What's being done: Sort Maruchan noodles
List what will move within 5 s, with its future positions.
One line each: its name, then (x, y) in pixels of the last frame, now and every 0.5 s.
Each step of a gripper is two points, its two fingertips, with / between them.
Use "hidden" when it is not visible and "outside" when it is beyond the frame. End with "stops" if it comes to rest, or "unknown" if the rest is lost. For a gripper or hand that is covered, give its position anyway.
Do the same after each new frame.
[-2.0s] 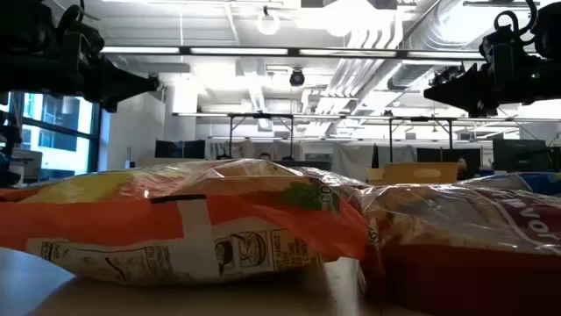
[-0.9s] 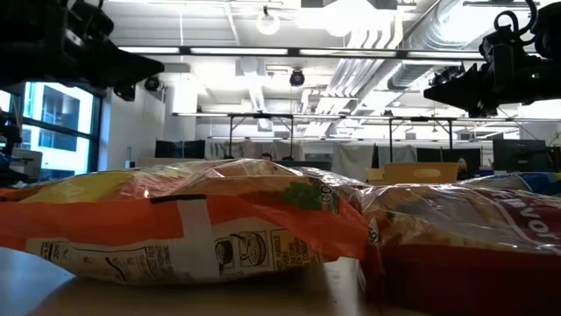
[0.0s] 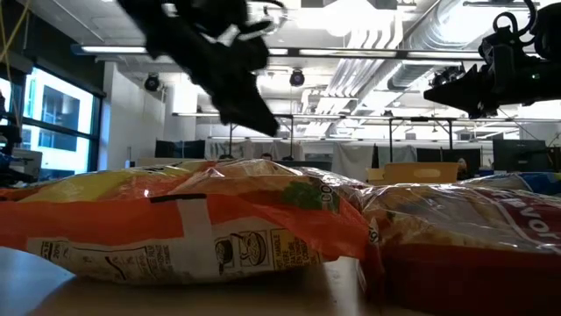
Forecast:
red and yellow ramen packet: hidden hidden hidden hidden (314, 147) (279, 136) (236, 121) (203, 105) (219, 93) (250, 119) (235, 162)
robot's left gripper: (279, 135)/(281, 131) (307, 168)/(318, 163) (312, 184)/(322, 176) (324, 177)/(326, 174) (321, 128)/(321, 128) (252, 60)/(252, 60) (213, 73)/(213, 73) (216, 63)/(216, 63) (224, 77)/(224, 77) (247, 99)/(247, 99) (239, 138)/(240, 135)

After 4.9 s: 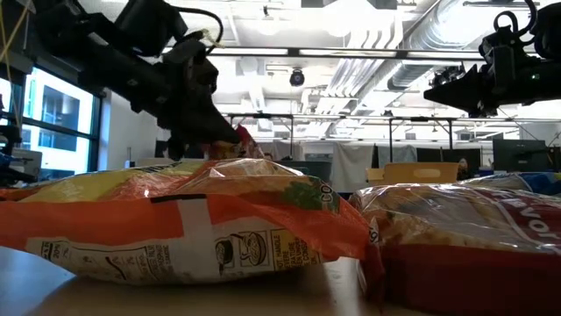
red and yellow ramen packet: (235, 162) hidden hidden hidden hidden hidden hidden hidden (208, 93) (197, 134) (199, 153)
robot's left gripper: (240, 142)/(240, 141) (223, 118)/(219, 115) (215, 156)/(213, 163) (239, 169)/(241, 188) (252, 181)/(257, 203) (222, 180)/(220, 200) (208, 161)/(208, 161) (209, 45)/(209, 45) (207, 71)/(207, 71) (202, 111)/(202, 111) (199, 135)/(199, 135)

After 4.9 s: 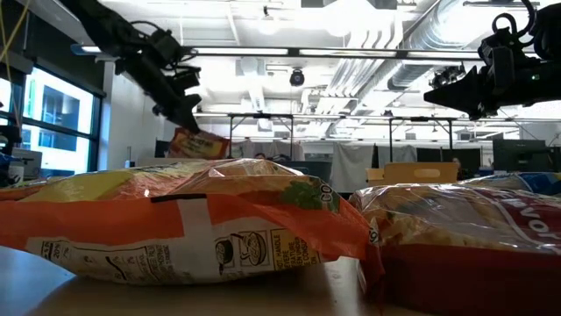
red and yellow ramen packet: (198, 153) (201, 154) (203, 155) (204, 156) (199, 161) (193, 163) stops
robot's left gripper: (199, 132)/(199, 132) (199, 146)/(199, 146) (207, 135)/(207, 135) (201, 142)/(201, 142) (191, 149)/(193, 149) (179, 151)/(184, 153) (190, 141)/(194, 143) (202, 131)/(209, 133) (229, 119)/(231, 120) (232, 86)/(232, 86) (223, 66)/(223, 66)
robot's right gripper: (424, 97)/(424, 97) (424, 97)/(424, 98) (424, 97)/(424, 98) (424, 97)/(424, 97) (424, 95)/(424, 95) (424, 95)/(424, 95) (424, 95)/(424, 95) (424, 94)/(424, 94) (424, 93)/(424, 93) (423, 76)/(423, 76) (421, 113)/(421, 113)

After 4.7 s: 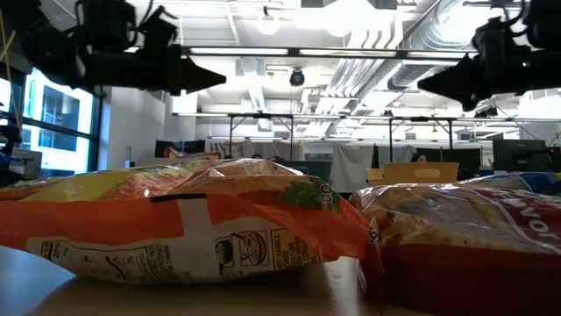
blue and yellow ramen packet: (519, 189) (519, 189) (519, 189) (519, 189) (517, 189) (505, 190) (503, 188) (451, 138) (408, 103) (402, 129) (395, 154)
robot's left gripper: (226, 79)/(227, 79) (222, 65)/(222, 65) (222, 68)/(222, 68) (222, 68)/(222, 68) (222, 70)/(222, 70) stops
robot's right gripper: (417, 87)/(417, 87) (433, 110)/(433, 110) (515, 135)/(531, 150) (524, 158)/outside (515, 186)/outside (490, 192)/(525, 211) (505, 195)/(508, 197) (465, 116)/(465, 116) (392, 88)/(392, 88) (391, 137)/(391, 137) (394, 147)/(394, 147)

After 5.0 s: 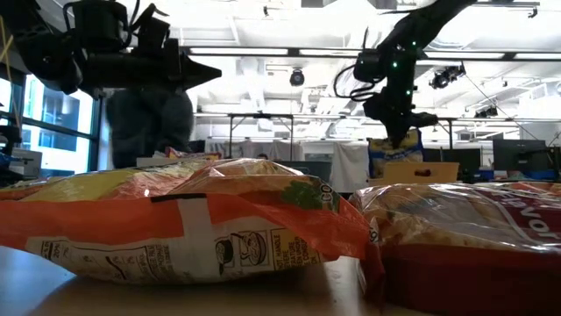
blue and yellow ramen packet: (395, 154) (384, 144) (373, 134) (309, 129) (322, 126) (348, 142) (374, 159) (394, 173) stops
robot's right gripper: (394, 147)/(394, 147) (388, 159)/(388, 159) (370, 123)/(370, 123) (310, 120)/(310, 120) (326, 116)/(326, 116) (395, 142)/(395, 142) (396, 154)/(396, 154) (393, 167)/(393, 167) (397, 168)/(392, 164) (397, 166)/(388, 157) (396, 158)/(390, 149)

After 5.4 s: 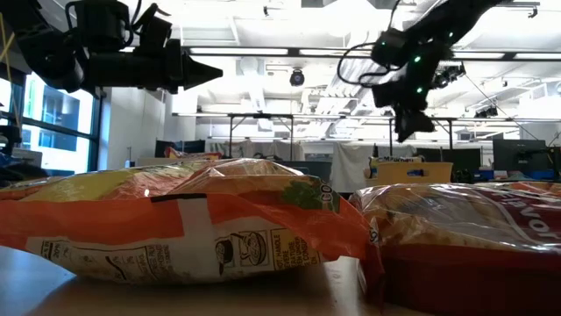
orange ramen packet: (180, 222) (180, 222) (180, 222) (180, 222) (180, 222) (180, 222) (180, 222) (186, 225) (213, 200) (257, 160) (270, 149)
robot's left gripper: (224, 73)/(224, 73) (223, 70)/(223, 70) (223, 70)/(223, 70) (224, 75)/(224, 75) (241, 92)/(241, 92) (192, 129)/(192, 116) (187, 197)/(184, 160) (176, 222)/(157, 185) (191, 161)/(190, 158) (242, 102)/(242, 102) (259, 88)/(259, 88)
robot's right gripper: (399, 143)/(397, 136) (409, 179)/(409, 179) (411, 185)/(411, 185) (388, 140)/(388, 140) (364, 89)/(364, 89) (361, 84)/(361, 84) (362, 84)/(362, 84) (362, 76)/(362, 76) (360, 71)/(360, 71) (328, 75)/(320, 96) (296, 75)/(273, 104)

